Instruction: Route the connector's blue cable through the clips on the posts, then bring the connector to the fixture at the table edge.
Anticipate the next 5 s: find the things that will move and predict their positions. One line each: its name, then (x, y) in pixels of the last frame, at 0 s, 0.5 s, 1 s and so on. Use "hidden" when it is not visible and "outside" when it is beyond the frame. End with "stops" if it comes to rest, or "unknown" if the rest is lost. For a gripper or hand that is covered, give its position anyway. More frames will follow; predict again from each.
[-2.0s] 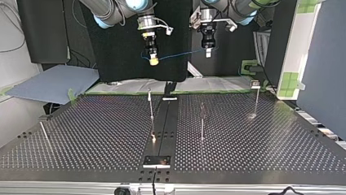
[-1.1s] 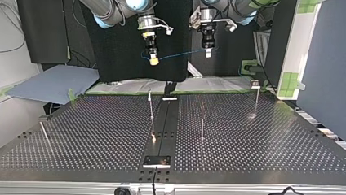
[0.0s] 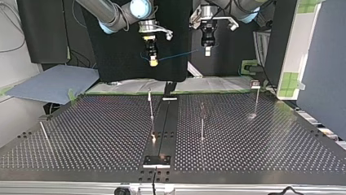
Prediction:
blue cable with connector: (177, 55) (178, 52) (181, 60) (178, 74) (177, 84) (179, 93) (183, 98) (183, 100) (183, 101) (181, 104) (180, 106)
robot's left gripper: (208, 55) (209, 54) (213, 58) (215, 67) (219, 76) (225, 95) (228, 106) (227, 108) (229, 112) (227, 118) (225, 121)
robot's right gripper: (154, 63) (154, 58) (155, 68) (152, 83) (144, 96) (144, 102) (146, 104) (147, 105) (146, 106) (143, 108) (139, 111)

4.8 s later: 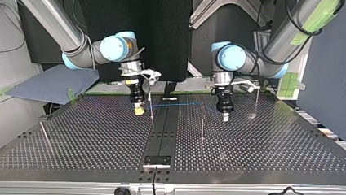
blue cable with connector: (180, 105) (180, 109) (180, 108) (176, 109) stops
robot's left gripper: (226, 120) (228, 124) (225, 124) (222, 122) (217, 114) (216, 108) (211, 98) (212, 99) (211, 97) (211, 97) (203, 100)

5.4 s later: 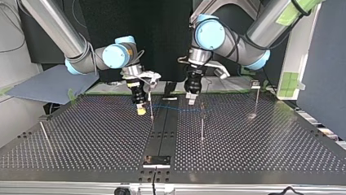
blue cable with connector: (174, 108) (174, 108) (174, 108) (174, 108) (174, 108) (174, 108) (174, 106) (173, 99) (172, 93) (171, 88) (169, 84)
robot's left gripper: (190, 100) (178, 97) (184, 106) (184, 111) (184, 117) (187, 117) (188, 115) (185, 107) (184, 97) (182, 93) (178, 88)
robot's right gripper: (143, 109) (143, 109) (143, 109) (143, 109) (143, 109) (143, 109) (143, 108) (142, 100) (139, 91) (138, 87) (132, 84)

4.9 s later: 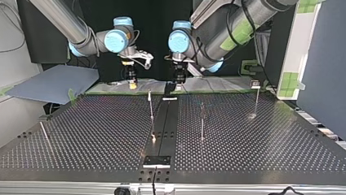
blue cable with connector: (170, 85) (166, 84) (163, 84) (161, 86) (158, 88) (156, 89) (156, 90) (155, 93) (154, 95) (153, 97) (153, 97)
robot's left gripper: (179, 89) (176, 87) (178, 89) (175, 92) (173, 92) (173, 94) (173, 95) (172, 98) (173, 105) (176, 107) (171, 105)
robot's right gripper: (133, 84) (125, 84) (120, 84) (116, 87) (110, 89) (108, 90) (106, 91) (105, 92) (102, 94) stops

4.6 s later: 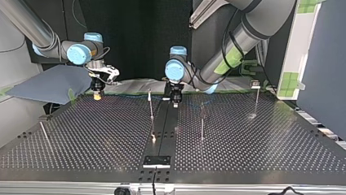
robot's left gripper: (176, 107) (170, 105) (160, 97) (160, 92) (158, 89) (159, 91) (156, 89) (154, 88) (152, 87) (151, 85) (154, 78)

